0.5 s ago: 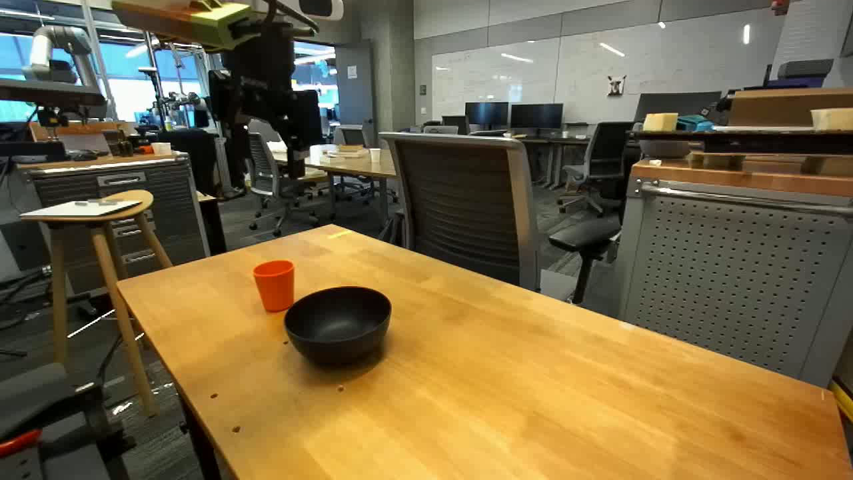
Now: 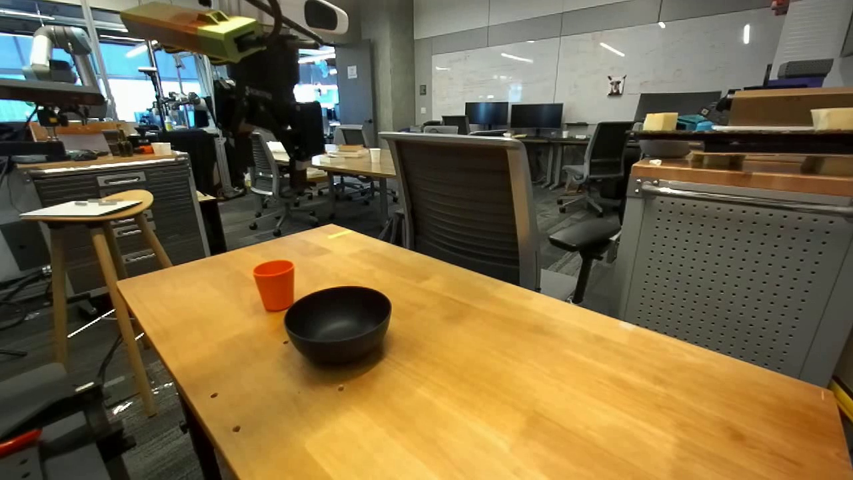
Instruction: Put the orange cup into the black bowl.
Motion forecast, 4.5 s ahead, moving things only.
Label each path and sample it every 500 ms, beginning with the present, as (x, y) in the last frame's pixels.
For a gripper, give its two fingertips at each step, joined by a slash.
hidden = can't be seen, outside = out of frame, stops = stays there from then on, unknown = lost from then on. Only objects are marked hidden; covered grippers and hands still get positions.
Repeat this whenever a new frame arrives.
orange cup: (275, 285) (275, 285) (275, 285) (275, 285) (275, 285) (281, 280) (295, 270) (336, 245) (349, 276) (348, 311)
gripper: (298, 187)/(248, 170) (322, 243)/(281, 225) (334, 269)/(298, 254) (322, 281)/(288, 263) (308, 280)/(275, 260) (296, 300)/(281, 291) (296, 292)/(294, 291) (351, 250)/(348, 249) (361, 283)/(359, 281) (361, 328)/(359, 326)

